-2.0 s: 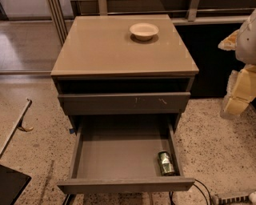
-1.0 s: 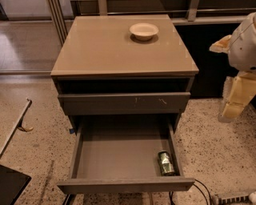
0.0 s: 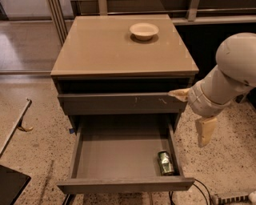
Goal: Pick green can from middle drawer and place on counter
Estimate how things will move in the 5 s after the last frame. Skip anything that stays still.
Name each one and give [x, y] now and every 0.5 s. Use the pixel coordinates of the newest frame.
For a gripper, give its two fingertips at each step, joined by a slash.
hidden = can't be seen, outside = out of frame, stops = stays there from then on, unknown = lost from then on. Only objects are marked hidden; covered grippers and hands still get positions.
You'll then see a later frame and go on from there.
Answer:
robot gripper: [168, 94]/[202, 145] [159, 108]/[192, 153] [155, 113]/[188, 156] [153, 116]/[187, 156] [148, 123]/[184, 155] [146, 130]/[184, 156] [146, 135]/[184, 156] [143, 139]/[181, 157] [140, 142]/[179, 157] [139, 146]/[174, 158] [142, 152]/[165, 159]

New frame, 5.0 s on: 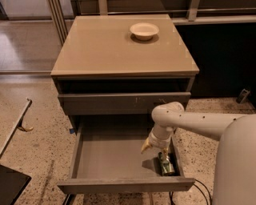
green can: [166, 163] [166, 163] [166, 163] [166, 163] [166, 163] [163, 164] [160, 164] [161, 166] [160, 164] [159, 158] [160, 147]
robot gripper: [142, 152]/[165, 159] [141, 151]/[169, 157] [142, 149]/[172, 157] [143, 150]/[172, 158] [144, 151]/[173, 159] [148, 155]/[171, 161] [151, 158]/[168, 161] [152, 160]/[168, 162] [151, 156]/[169, 160] [151, 149]/[169, 154] [151, 137]/[170, 143]

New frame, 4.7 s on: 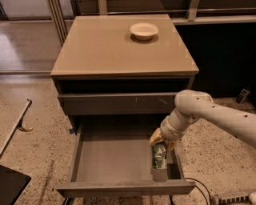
green can: [159, 155] [160, 143] [162, 122] [165, 97] [168, 72] [167, 65] [167, 58] [165, 50] [159, 49] [154, 52] [150, 52]
robot gripper: [150, 145]/[169, 151] [151, 133]/[170, 139] [154, 111]/[173, 120] [158, 83]/[177, 97] [162, 56]/[181, 73] [161, 50]/[180, 65] [160, 44]/[179, 56] [158, 38]/[176, 47] [152, 38]/[168, 45] [147, 41]/[158, 46] [143, 42]/[154, 46]

